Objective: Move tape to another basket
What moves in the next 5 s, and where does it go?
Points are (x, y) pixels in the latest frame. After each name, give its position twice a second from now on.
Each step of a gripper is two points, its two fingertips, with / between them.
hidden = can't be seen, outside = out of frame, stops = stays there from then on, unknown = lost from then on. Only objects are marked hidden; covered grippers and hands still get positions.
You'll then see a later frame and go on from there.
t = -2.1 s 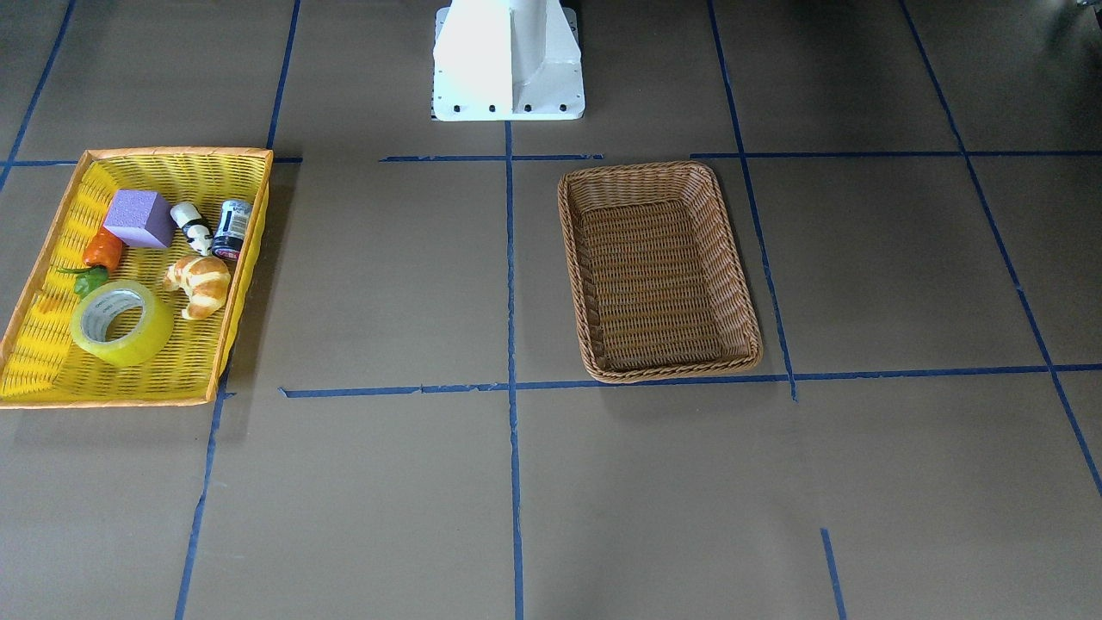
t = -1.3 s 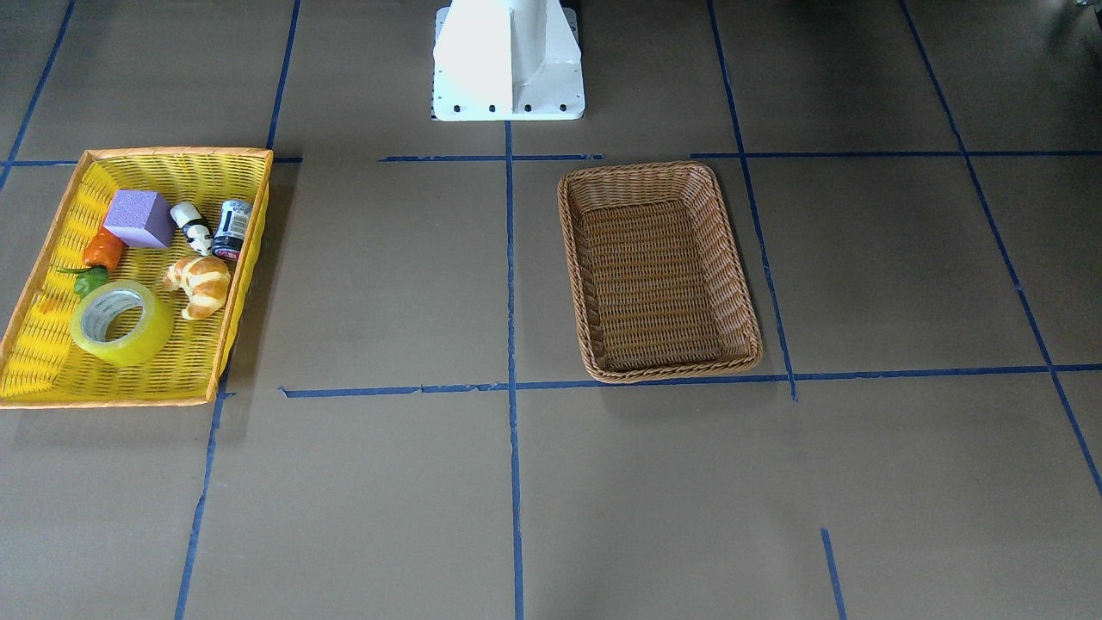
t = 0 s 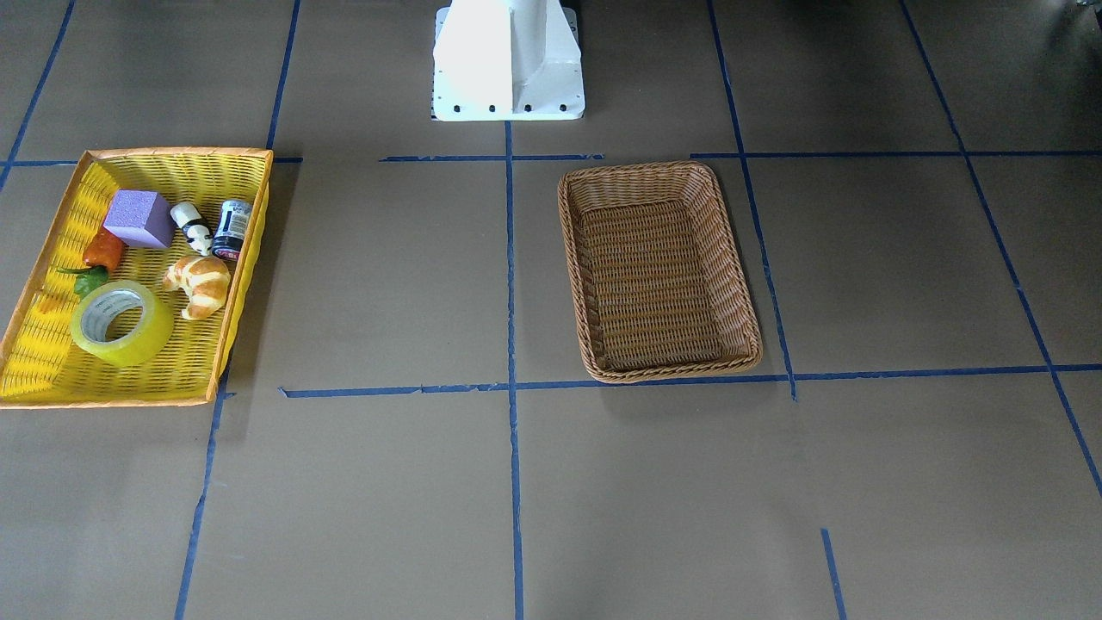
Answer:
yellow tape roll: (122, 324) (122, 324) (122, 324) (122, 324) (122, 324) (120, 316) (117, 308) (127, 296) (207, 258) (287, 220) (363, 174)
robot's left gripper: outside outside outside/(1091, 186) outside/(1088, 187) outside/(1087, 187) outside/(1083, 186) outside/(1079, 185) outside/(1076, 188) (1030, 230)/(970, 217) (837, 228)/(790, 213) (702, 189)/(668, 169)
robot's right gripper: outside (75, 320)/(9, 325) (116, 321)/(52, 326) (117, 312)/(54, 314) (122, 311)/(60, 312) (116, 314)/(80, 316) (98, 317)/(85, 318) (102, 304)/(89, 306) (188, 277)/(179, 279) (272, 244)/(265, 247) (365, 192)/(361, 196)

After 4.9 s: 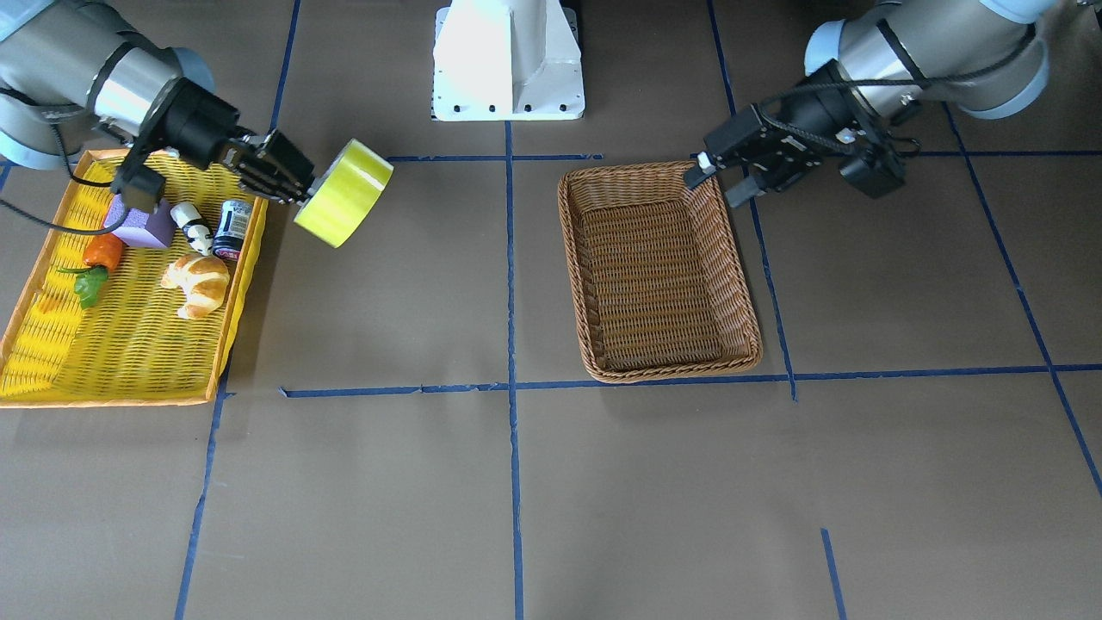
yellow tape roll: (344, 193) (411, 126) (477, 59) (506, 22) (519, 7) (521, 8) (522, 9) (528, 8) (534, 7) (567, 43) (601, 79)
robot's left gripper: (727, 203)/(686, 185) (660, 150)/(644, 124) (589, 74)/(595, 41) (548, 32)/outside (536, 17)/outside outside outside outside outside (545, 4)/(545, 4) (572, 74)/(572, 74)
robot's right gripper: (341, 208)/(337, 212) (420, 149)/(416, 155) (474, 83)/(470, 91) (512, 22)/(508, 31) (517, 14)/(513, 23) (517, 15)/(514, 24) (518, 16)/(514, 25) (519, 10)/(510, 29) outside/(497, 36) (508, 2)/(492, 43) (452, 83)/(428, 124)

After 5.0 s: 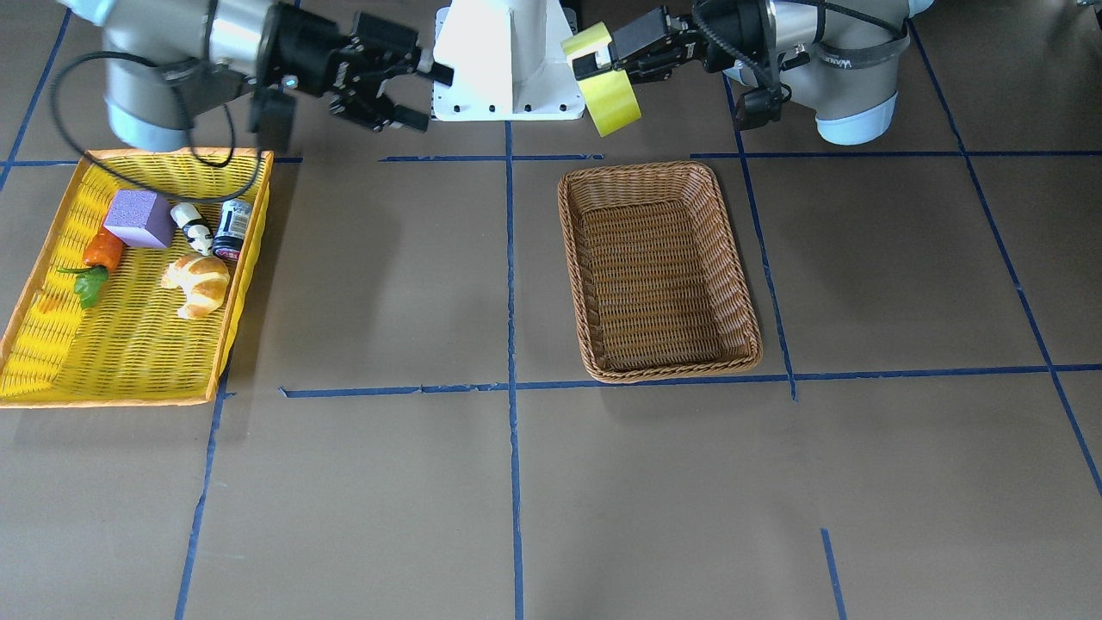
yellow tape roll: (601, 79) (623, 129) (645, 178) (665, 225) (665, 255) (665, 285) stops
robot's left gripper: (572, 74)/(572, 74) (583, 145)/(583, 145) (614, 192)/(614, 192) (626, 230)/(625, 230) (636, 260)/(635, 260) (670, 262)/(622, 255) (774, 270)/(705, 257) (945, 281)/(871, 262) (1088, 268)/(1011, 251) outside/(1092, 245) outside
robot's right gripper: (452, 83)/(428, 124) (335, 214)/(289, 243) (215, 292)/(145, 312) (111, 305)/(25, 327) (38, 294)/outside (14, 284)/outside outside outside outside outside outside

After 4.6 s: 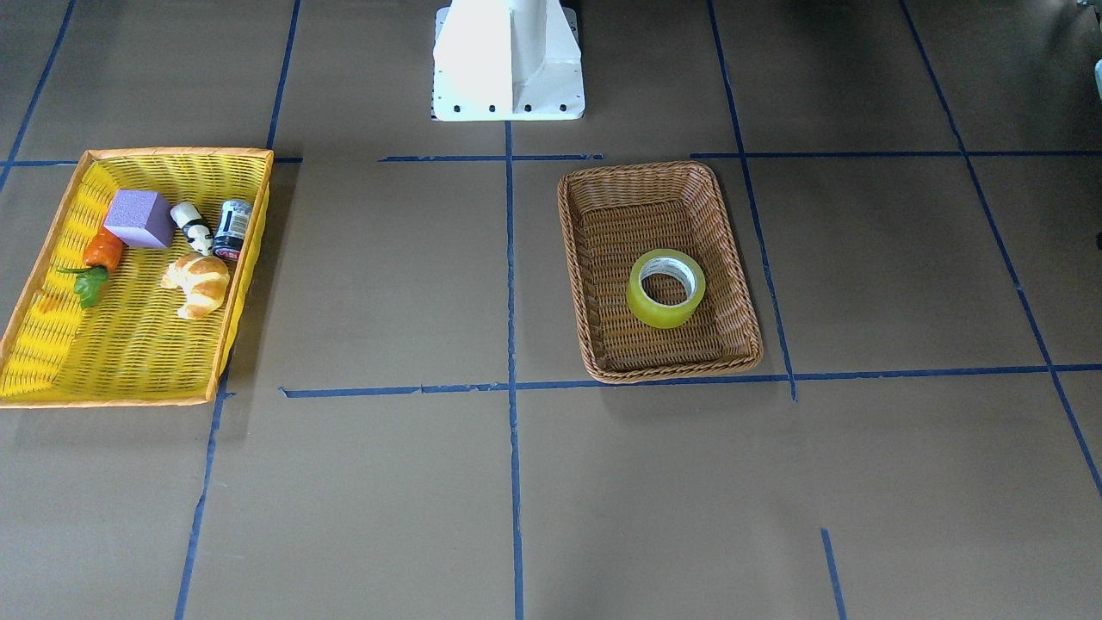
robot's left gripper: outside/(1100, 244) outside outside outside outside outside outside stops

